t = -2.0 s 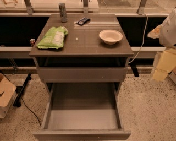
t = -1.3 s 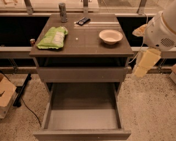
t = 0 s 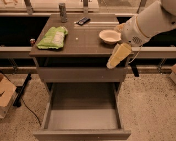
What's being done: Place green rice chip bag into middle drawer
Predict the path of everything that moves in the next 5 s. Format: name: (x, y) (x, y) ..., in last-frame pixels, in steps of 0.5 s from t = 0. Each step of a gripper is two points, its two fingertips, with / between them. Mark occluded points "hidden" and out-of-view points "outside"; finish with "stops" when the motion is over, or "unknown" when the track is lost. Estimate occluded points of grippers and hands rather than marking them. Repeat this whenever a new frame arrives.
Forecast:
robot gripper: (109, 66)/(114, 29) (98, 62)/(107, 28) (87, 58)/(99, 27) (75, 55)/(90, 26) (67, 54)/(80, 26) (59, 52)/(72, 27) (52, 50)/(66, 27) (48, 50)/(62, 28) (46, 48)/(59, 29) (47, 45)/(56, 33) (49, 42)/(55, 34)

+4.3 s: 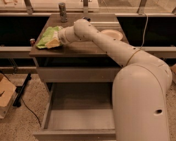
green rice chip bag: (51, 38) (52, 37) (53, 36) (57, 38) (66, 43) (75, 51) (84, 66) (95, 82) (98, 94) (96, 98) (94, 100)
robot gripper: (46, 46)/(56, 33) (49, 43)/(56, 34) (50, 41)/(56, 34) (55, 39)/(60, 34) (64, 42)/(68, 37) (75, 49)/(78, 45) (88, 63)/(90, 60) (100, 80)/(101, 77) (102, 92)/(103, 89) (99, 95)/(100, 93) (96, 96)/(98, 94)

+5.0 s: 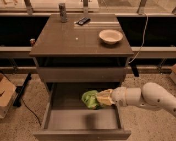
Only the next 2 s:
green rice chip bag: (94, 100) (92, 106) (90, 109) (88, 111) (86, 112)
robot gripper: (96, 96)/(98, 94) (93, 103)/(95, 100) (91, 107)/(93, 104) (89, 110)/(90, 107) (86, 113)/(88, 110)

